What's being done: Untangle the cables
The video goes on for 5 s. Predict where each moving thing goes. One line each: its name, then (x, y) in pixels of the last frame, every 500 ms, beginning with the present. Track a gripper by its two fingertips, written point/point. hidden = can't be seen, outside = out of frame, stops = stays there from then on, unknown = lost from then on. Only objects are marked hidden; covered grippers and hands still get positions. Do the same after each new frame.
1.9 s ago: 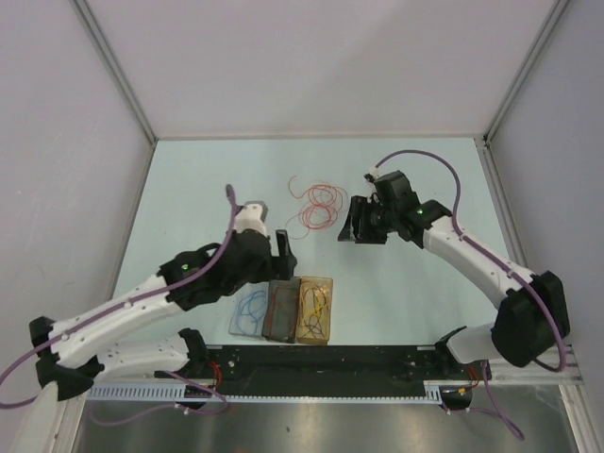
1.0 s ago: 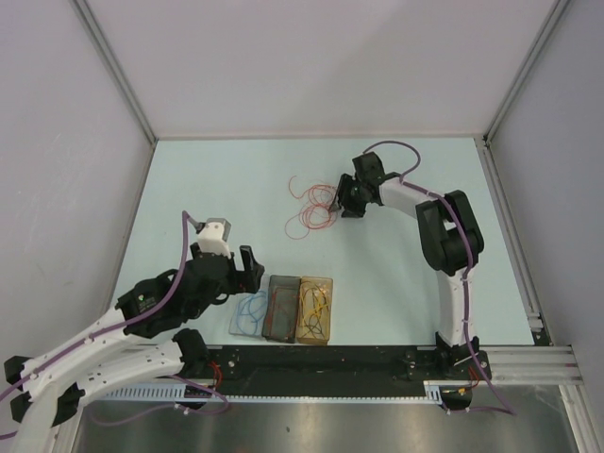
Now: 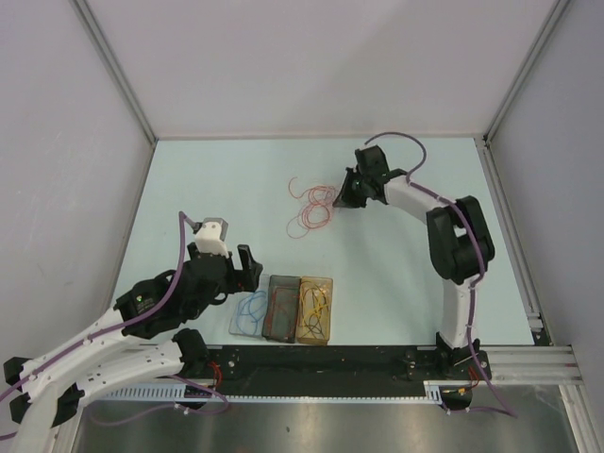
pink cable: (314, 210) (310, 180) (306, 152) (286, 167) (285, 178) (296, 175) (302, 175) (288, 164) (262, 175) (242, 174) (236, 175)
orange cable: (316, 203) (319, 204) (321, 205) (322, 206) (322, 206) (323, 207) (323, 207) (321, 208) (315, 218) (306, 223) (305, 223)
thin white cable: (320, 211) (322, 210) (325, 209) (323, 211) (323, 213) (324, 213) (324, 216) (318, 218) (308, 245) (298, 239) (291, 244)
robot's left gripper: (229, 263)/(260, 265) (228, 263)/(259, 265) (227, 263)/(257, 264) (232, 258)/(260, 263) (258, 222)/(285, 235) (300, 202)/(322, 214) (323, 191)/(323, 191) (291, 160)/(291, 160) (228, 126)/(228, 126) (235, 146)/(235, 146) (225, 136)/(225, 136)
robot's right gripper: (335, 204)/(335, 204) (325, 136)/(325, 136) (320, 74)/(320, 74) (284, 107)/(284, 107) (295, 137)/(295, 137) (314, 132)/(314, 132) (319, 134)/(319, 134) (324, 129)/(324, 129) (310, 136)/(310, 136) (296, 204)/(315, 201) (304, 228)/(324, 228)

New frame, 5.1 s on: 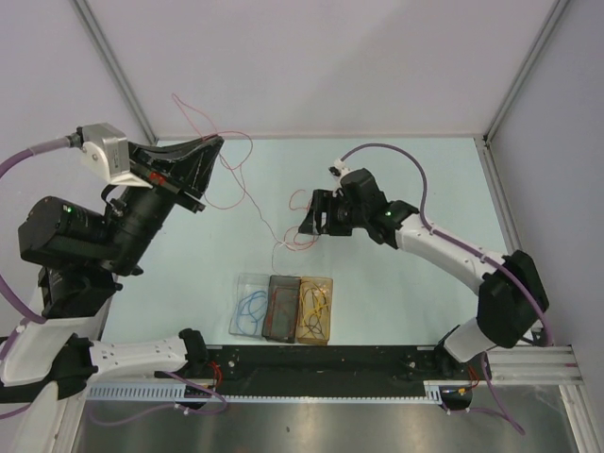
pink cable: (235, 176) (227, 177) (230, 177) (223, 169) (218, 173) (215, 182) (244, 200) (240, 188) (232, 191) (221, 232) (238, 246)
thin white cable: (291, 245) (285, 246) (289, 251) (322, 228) (339, 228) (349, 236) stops
robot's left gripper: (223, 135)/(223, 135) (214, 134)/(214, 134) (218, 135)/(218, 135) (214, 133)/(214, 133) (188, 124)/(188, 124) (194, 132)/(194, 132) (242, 166)/(242, 166) (256, 188)/(256, 188) (213, 133)/(213, 133) (215, 202)/(215, 202) (244, 233)/(244, 233)
robot's right gripper: (301, 229)/(321, 230) (289, 226)/(305, 230) (281, 238)/(284, 239) (309, 228)/(309, 228) (400, 224)/(400, 224) (377, 214)/(395, 222) (385, 211)/(404, 220) (384, 213)/(403, 222) (383, 213)/(401, 222) (382, 213)/(400, 222) (375, 216)/(394, 224)

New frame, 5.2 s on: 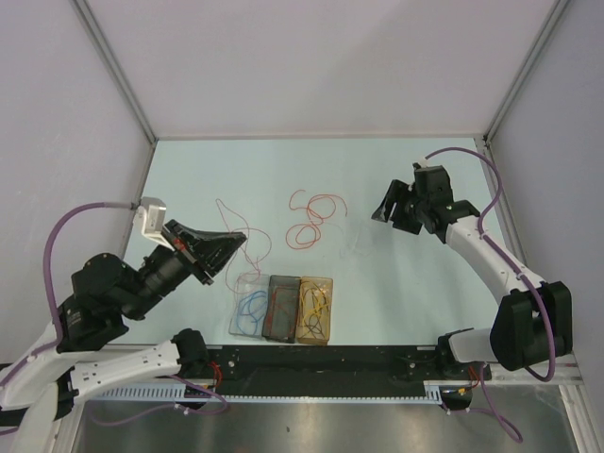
pink cable: (244, 250) (230, 245) (243, 260) (252, 273) (244, 270) (235, 273) (236, 280) (230, 278) (224, 278) (231, 285) (246, 295)
robot's left gripper: (246, 234)/(246, 234) (222, 221)/(222, 221) (246, 243)/(246, 243) (255, 252)/(255, 252) (236, 246)/(236, 246) (222, 246)/(222, 246) (223, 256)/(223, 256) (214, 250)/(214, 250) (207, 250)/(207, 250) (222, 257)/(222, 257) (247, 270)/(247, 270)
robot's right gripper: (374, 216)/(393, 224) (375, 218)/(394, 226) (376, 220)/(394, 227) (367, 221)/(386, 228) (335, 228)/(358, 230) (315, 238)/(331, 237) (290, 257)/(306, 255) (258, 272)/(275, 270) (249, 291)/(250, 290) (245, 318)/(245, 318) (270, 294)/(276, 293)

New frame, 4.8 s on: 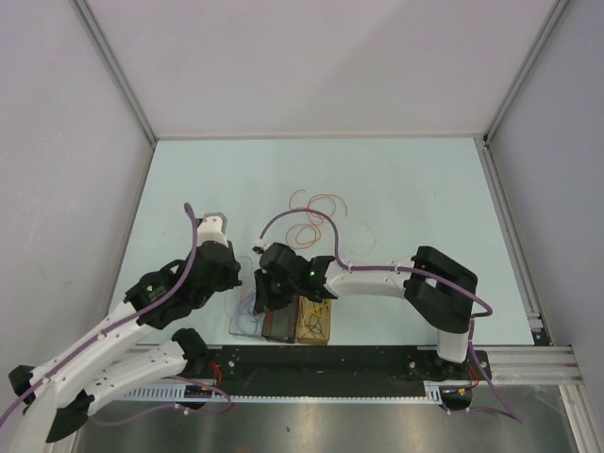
pink cable: (241, 291) (251, 299) (251, 309) (248, 310) (249, 309) (249, 307) (250, 303) stops
robot's left gripper: (238, 265)/(238, 265) (254, 277)/(254, 277) (253, 306)/(253, 306) (243, 305)/(243, 305) (250, 297)/(250, 297) (253, 287)/(254, 287) (241, 275)/(257, 272) (268, 231)/(294, 232) (303, 207)/(326, 209) (303, 205)/(319, 204) (308, 211)/(318, 210)
robot's right gripper: (255, 311)/(257, 311) (284, 280)/(290, 279) (296, 259)/(302, 259) (290, 264)/(296, 263) (285, 269)/(291, 268) (283, 272)/(289, 271) (290, 254)/(300, 253) (337, 229)/(363, 232) (358, 242)/(383, 249) (354, 244)/(378, 250) (352, 247)/(375, 254)

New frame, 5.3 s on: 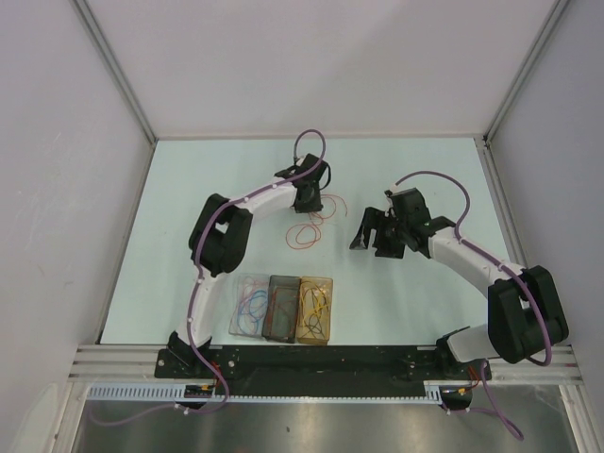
orange cable: (313, 220) (315, 216) (308, 179) (286, 177) (293, 173) (294, 183) (298, 184) (296, 185) (262, 211) (282, 226) (285, 246)
thin white cable: (356, 240) (353, 238) (333, 233) (317, 240) (311, 225) (304, 234) (316, 233) (350, 227) (381, 213) stops
robot's left gripper: (308, 211)/(314, 210) (310, 204)/(310, 204) (296, 134)/(296, 134) (267, 121)/(267, 121) (266, 127)/(266, 127) (276, 137)/(276, 137) (278, 140)/(278, 140) (264, 137)/(264, 137) (244, 151)/(244, 151) (249, 179)/(249, 179) (264, 207)/(264, 207)
robot's right gripper: (352, 246)/(375, 253) (352, 245)/(375, 252) (356, 234)/(378, 241) (357, 229)/(378, 236) (327, 234)/(347, 241) (320, 207)/(333, 225) (309, 213)/(313, 223) (352, 200)/(352, 200) (402, 205)/(402, 205) (397, 209)/(397, 209) (397, 210)/(397, 210)

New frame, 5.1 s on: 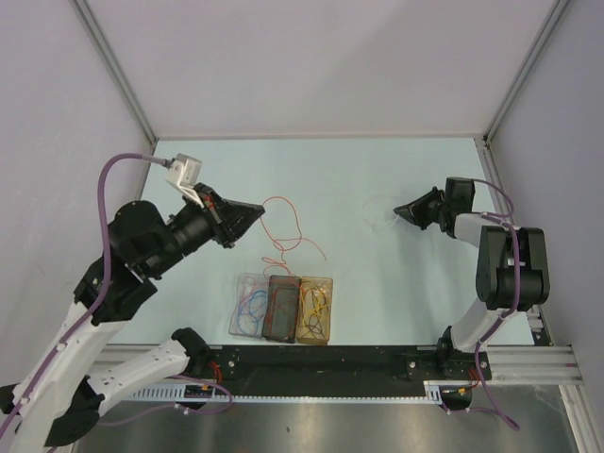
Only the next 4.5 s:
orange cable: (286, 248) (275, 252) (274, 265) (283, 276) (275, 279) (264, 281) (258, 282) (256, 284) (270, 293) (283, 301)
robot's left gripper: (263, 208)/(263, 208) (246, 200)/(246, 200) (267, 218)/(267, 218) (277, 239)/(277, 239) (255, 241)/(255, 241) (248, 246)/(248, 246) (228, 245)/(228, 245) (232, 248)/(232, 248) (269, 259)/(269, 259) (277, 273)/(277, 273)
robot's right gripper: (396, 210)/(396, 210) (396, 211)/(396, 211) (396, 211)/(396, 211) (396, 215)/(396, 215) (396, 215)/(396, 215) (393, 216)/(393, 216) (391, 218)/(391, 218) (389, 219)/(389, 219) (392, 223)/(392, 223) (391, 226)/(391, 226)

